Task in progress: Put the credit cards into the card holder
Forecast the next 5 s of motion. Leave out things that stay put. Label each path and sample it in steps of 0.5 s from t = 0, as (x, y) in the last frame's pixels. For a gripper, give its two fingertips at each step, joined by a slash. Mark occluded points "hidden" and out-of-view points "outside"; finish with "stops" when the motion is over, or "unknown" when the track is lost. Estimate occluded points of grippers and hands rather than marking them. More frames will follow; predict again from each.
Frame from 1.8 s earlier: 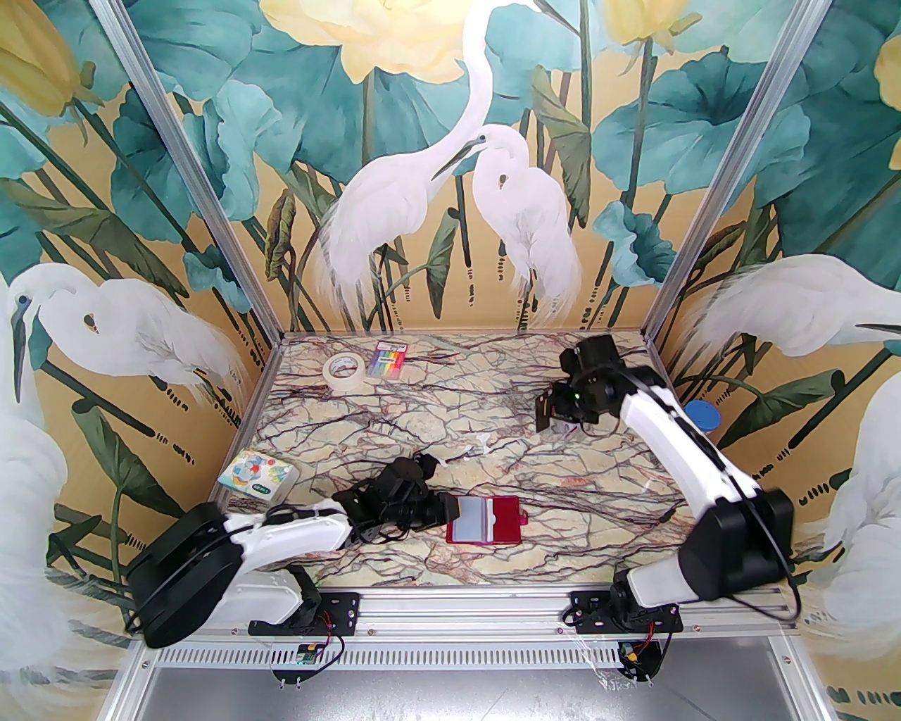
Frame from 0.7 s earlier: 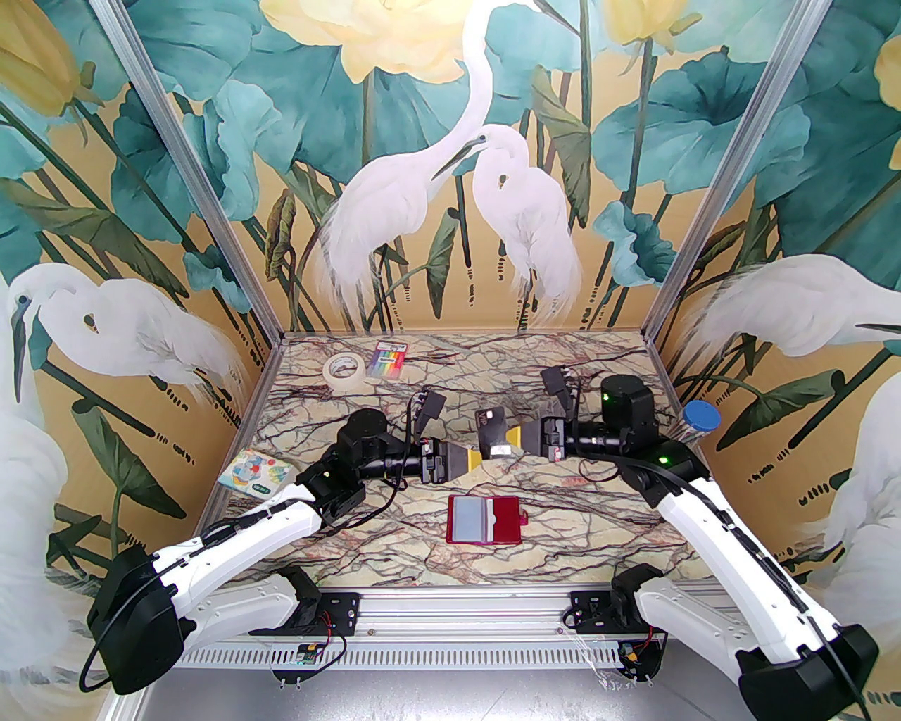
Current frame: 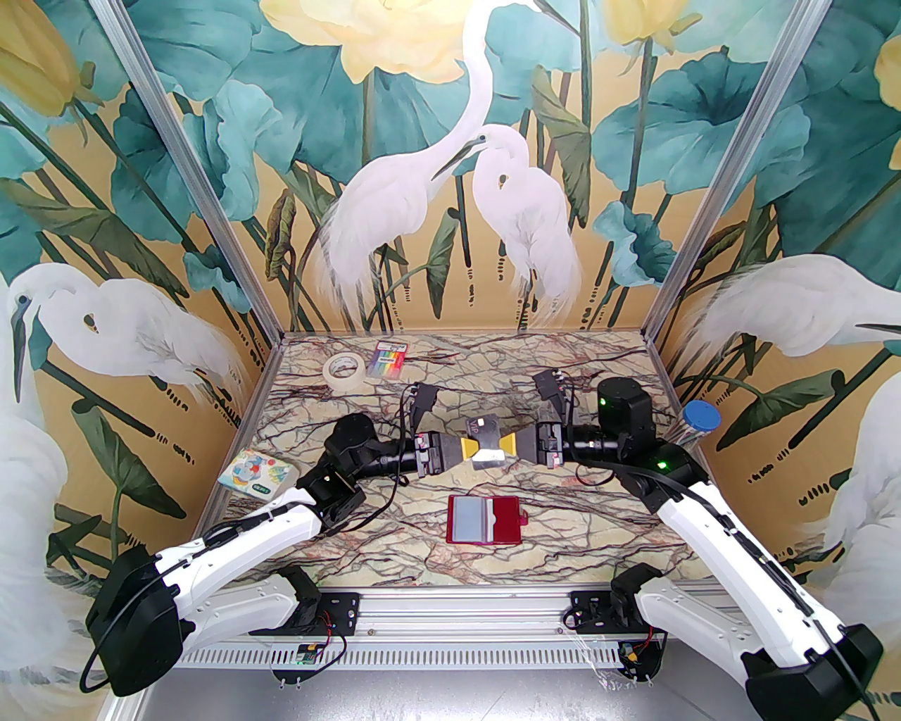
black credit card: (487, 442) (485, 446) (483, 456) (485, 460) (485, 462) (484, 465) (498, 503) stops
left gripper: (480, 446)/(479, 451) (478, 449)/(478, 453) (478, 458)/(478, 461) (479, 461)/(479, 464) (473, 458)/(475, 466) (465, 452)/(469, 467) (452, 503)/(452, 507) (461, 508)/(461, 511) stops
right gripper: (498, 444)/(500, 448) (494, 450)/(497, 450) (493, 461)/(503, 449) (494, 462)/(502, 452) (493, 463)/(497, 459) (491, 465)/(493, 466) (504, 497)/(505, 500) (503, 502)/(505, 505) stops

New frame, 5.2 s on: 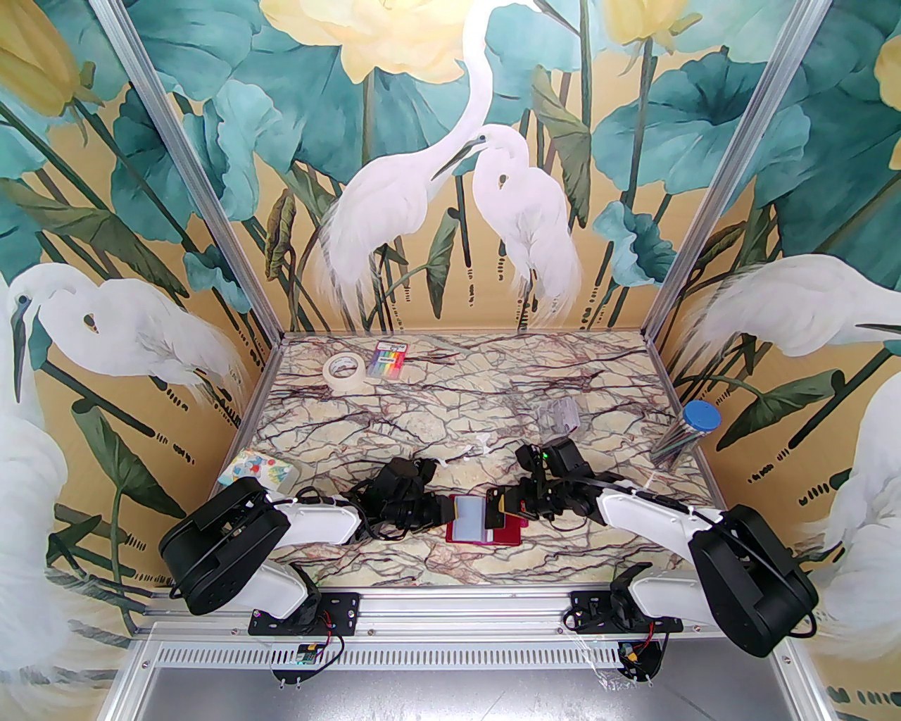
right gripper: (500, 503)/(501, 506) (498, 502)/(499, 505) (497, 503)/(498, 506) (495, 503)/(497, 506) (495, 507)/(496, 510) (494, 510)/(496, 513) (494, 512)/(496, 515) (494, 513)/(496, 516) (494, 514)/(498, 519) (492, 513)/(505, 523) (490, 513)/(512, 528)

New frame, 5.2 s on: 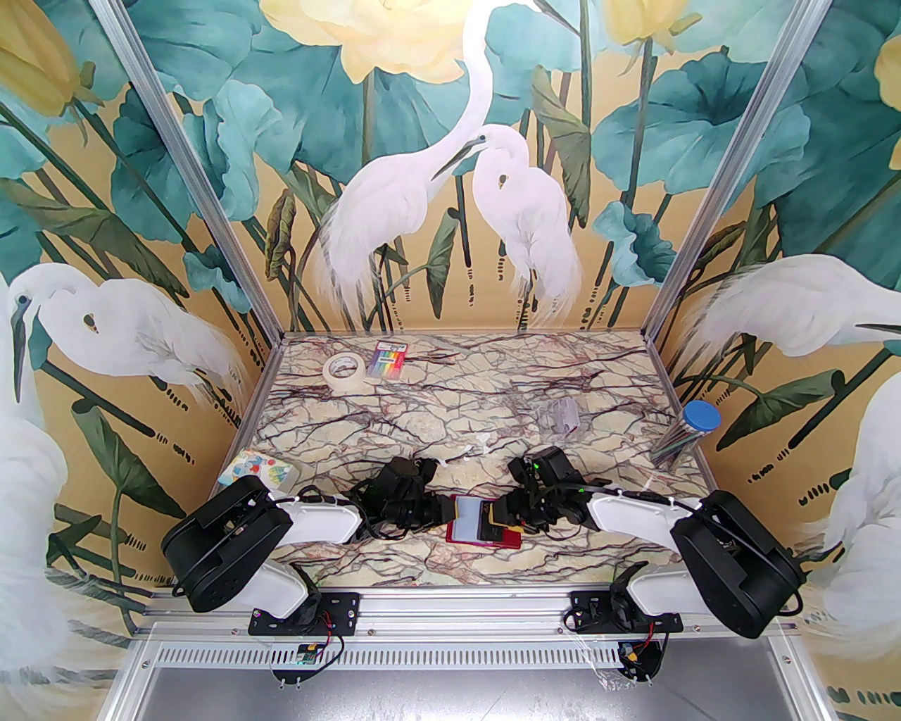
black credit card: (490, 521) (491, 521) (490, 521) (487, 521) (483, 521) (479, 520) stops
right gripper: (490, 513)/(515, 530) (493, 513)/(517, 527) (492, 513)/(516, 527) (489, 513)/(514, 527) (484, 512)/(509, 526) (480, 512)/(504, 525) (475, 511)/(499, 524) (472, 511)/(496, 524) (472, 509)/(497, 522) (478, 506)/(500, 519) (489, 504)/(504, 517)

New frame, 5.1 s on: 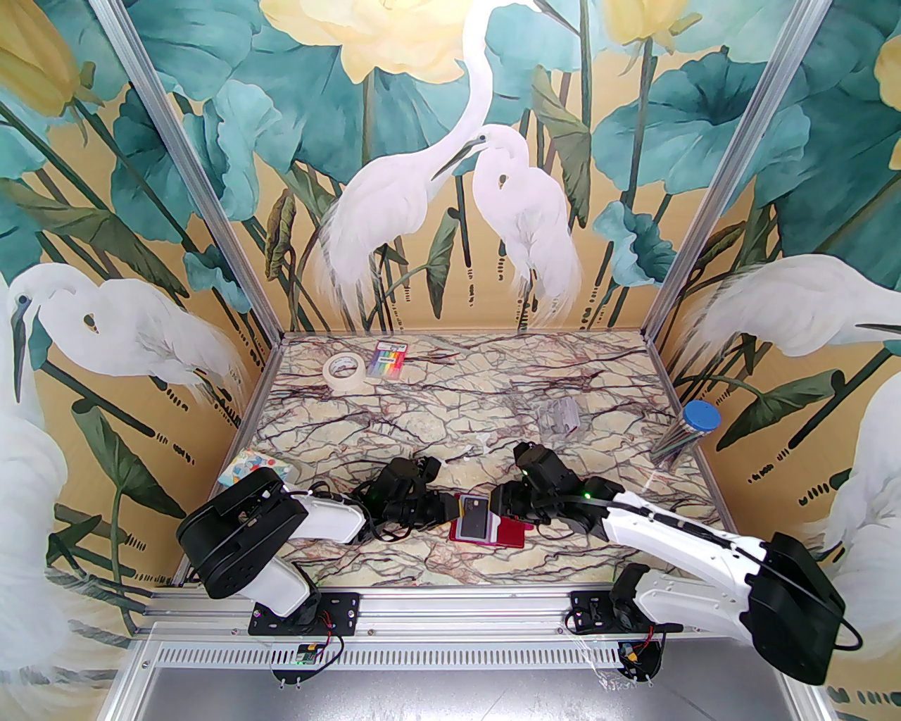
right gripper: (491, 504)/(505, 517) (483, 509)/(495, 520) (482, 511)/(492, 521) (483, 511)/(490, 520) (482, 511)/(489, 520) (481, 512)/(487, 519) stops

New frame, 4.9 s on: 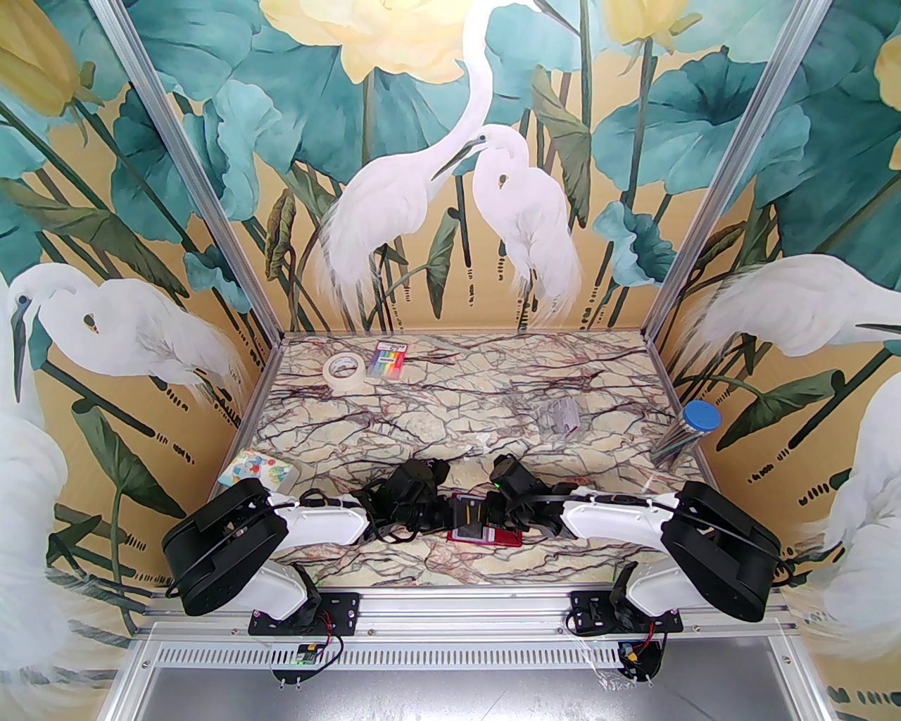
black credit card: (469, 518) (469, 518) (469, 518) (469, 518) (472, 518) (475, 517) (479, 516) (485, 515) (500, 519) (507, 522) (507, 522)
left gripper: (469, 513)/(469, 515) (467, 511)/(467, 514) (467, 511)/(467, 514) (468, 511)/(468, 514) (473, 511)/(473, 514) (478, 511)/(478, 514) (486, 511)/(486, 514) (496, 512)/(496, 515) (504, 514)/(504, 517) (497, 505)/(497, 508) (481, 496)/(481, 500)
right gripper: (479, 514)/(481, 517) (479, 514)/(481, 517) (479, 514)/(481, 517) (479, 514)/(482, 517) (482, 513)/(485, 516) (484, 513)/(487, 516) (490, 511)/(493, 514) (502, 508)/(505, 511) (512, 506)/(515, 508) (514, 498)/(517, 501) (518, 501)/(521, 503)

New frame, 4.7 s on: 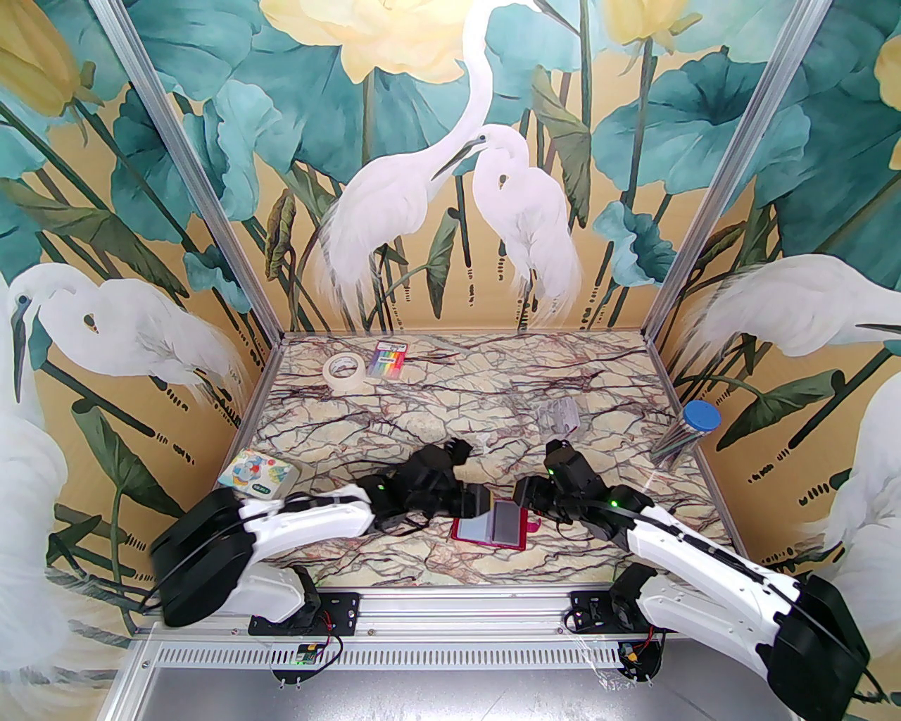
left gripper: (491, 498)/(491, 503) (475, 494)/(475, 499) (459, 490)/(459, 495) (453, 491)/(453, 495) (454, 496)/(454, 501) (456, 505)/(456, 509) (459, 510)/(459, 513) (461, 510)/(461, 513) (463, 510)/(463, 513) stops
right gripper: (514, 494)/(517, 497) (521, 505)/(524, 508) (529, 515)/(532, 518) (529, 515)/(532, 517) (521, 507)/(524, 510) (531, 459)/(534, 462) (543, 424)/(548, 428) (550, 417)/(557, 421) (556, 410)/(566, 414) stops

